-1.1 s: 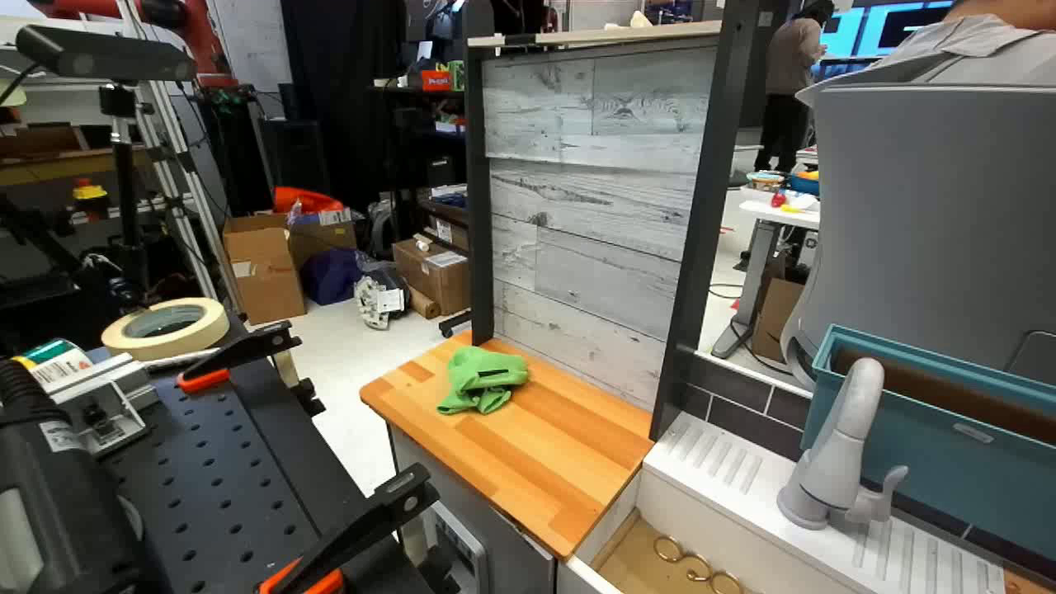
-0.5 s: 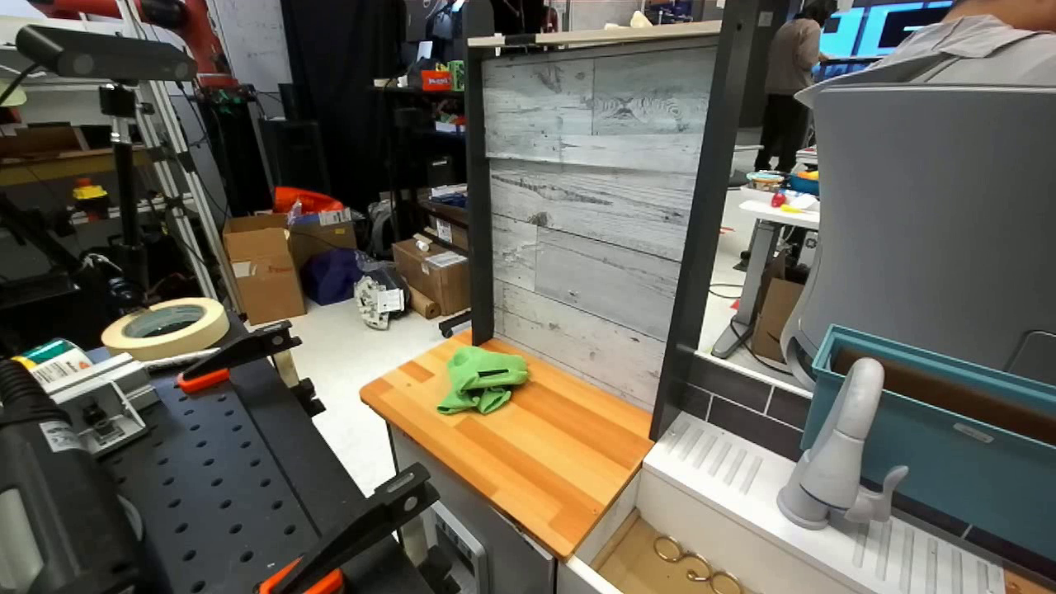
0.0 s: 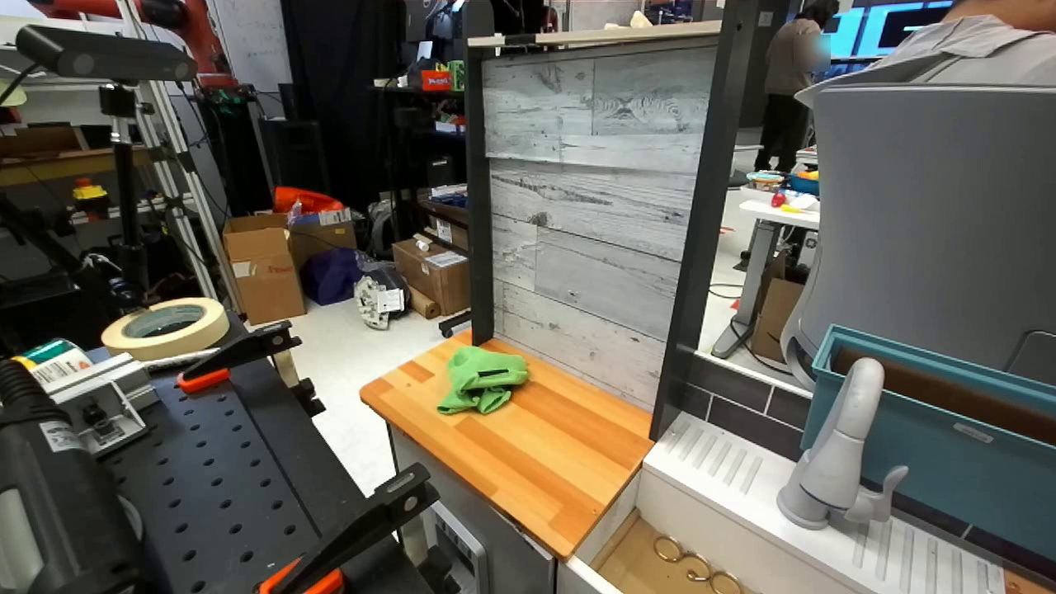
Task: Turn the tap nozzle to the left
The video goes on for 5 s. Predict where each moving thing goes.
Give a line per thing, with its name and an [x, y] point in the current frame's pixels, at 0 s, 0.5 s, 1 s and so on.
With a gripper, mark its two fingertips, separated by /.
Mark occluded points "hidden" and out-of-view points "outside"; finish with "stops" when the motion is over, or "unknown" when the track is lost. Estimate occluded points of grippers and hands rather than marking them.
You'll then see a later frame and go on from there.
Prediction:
gripper: outside outside outside outside outside [809, 63]/[660, 77] [887, 242]/[737, 216] [938, 357]/[784, 306] [938, 383]/[786, 327] [937, 392]/[787, 336] [919, 417]/[785, 368]

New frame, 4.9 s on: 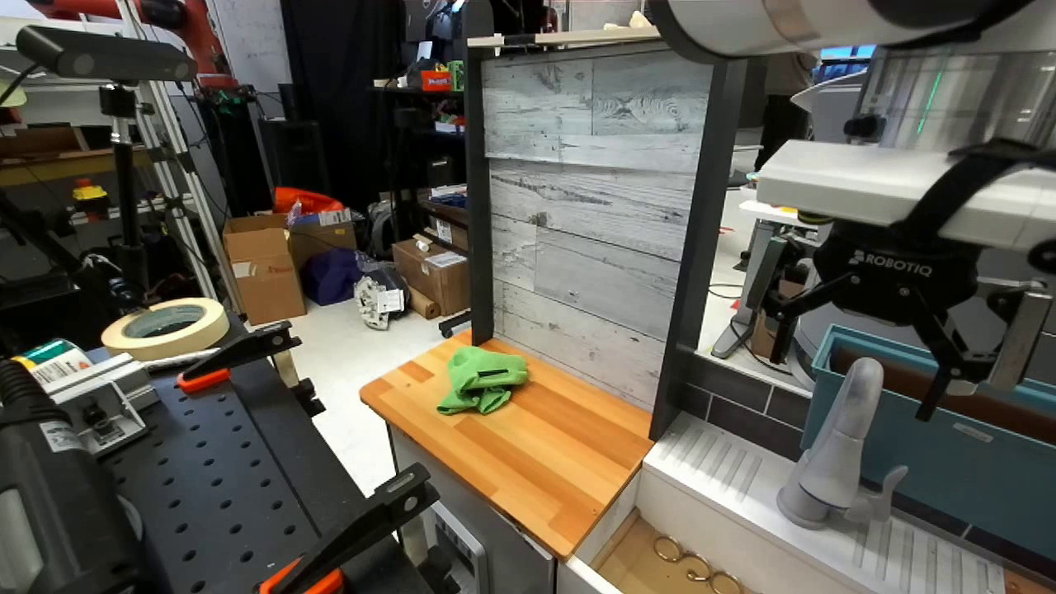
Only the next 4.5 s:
grey tap nozzle: [842, 437] [837, 437] [832, 437] [818, 431] [805, 421] [799, 408] [800, 401] stops
gripper: [920, 414]/[784, 364] [889, 433]/[794, 399] [859, 436]/[826, 424] [842, 432]/[811, 418] [807, 416]/[783, 399] [776, 391]/[762, 374] [768, 370]/[761, 353] [772, 354]/[766, 332] [782, 359]/[759, 300] [813, 353]/[767, 281]

